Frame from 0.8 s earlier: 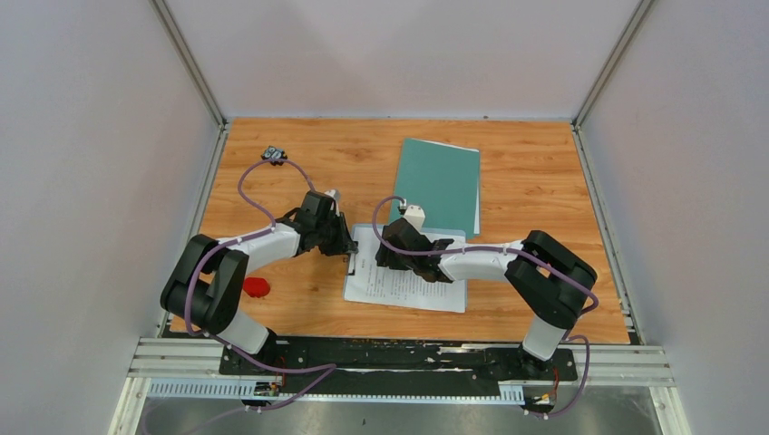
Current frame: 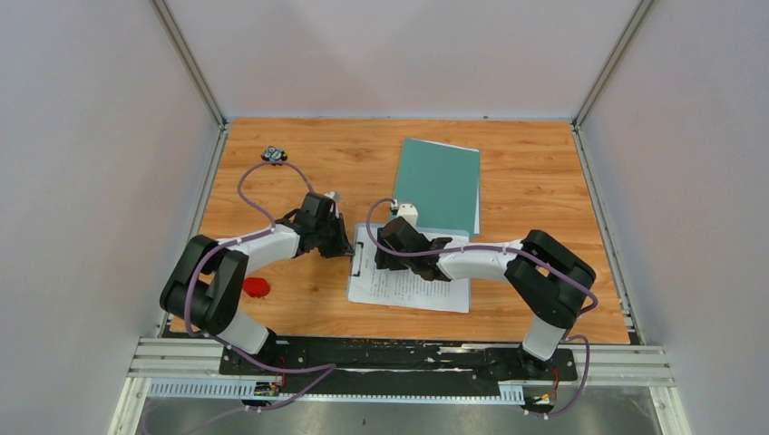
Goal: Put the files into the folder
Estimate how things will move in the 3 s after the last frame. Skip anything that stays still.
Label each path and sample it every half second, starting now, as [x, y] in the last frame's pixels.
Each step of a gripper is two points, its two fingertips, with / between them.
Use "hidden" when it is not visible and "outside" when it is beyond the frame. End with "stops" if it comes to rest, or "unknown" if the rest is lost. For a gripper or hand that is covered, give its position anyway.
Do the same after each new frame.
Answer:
clipboard with printed paper: [410, 267] [411, 267] [411, 267] [400, 273] [393, 278] stops
robot's left gripper: [354, 252]/[354, 252] [347, 229]/[359, 227] [351, 216]/[363, 216] [362, 220]/[366, 220] [350, 227]/[360, 227] [324, 176]/[354, 181] [315, 207]/[344, 213]
robot's right gripper: [378, 258]/[393, 257] [412, 249]/[438, 247] [457, 251]/[481, 256] [444, 248]/[459, 250] [440, 256]/[462, 256] [463, 221]/[499, 220] [467, 232]/[502, 232]

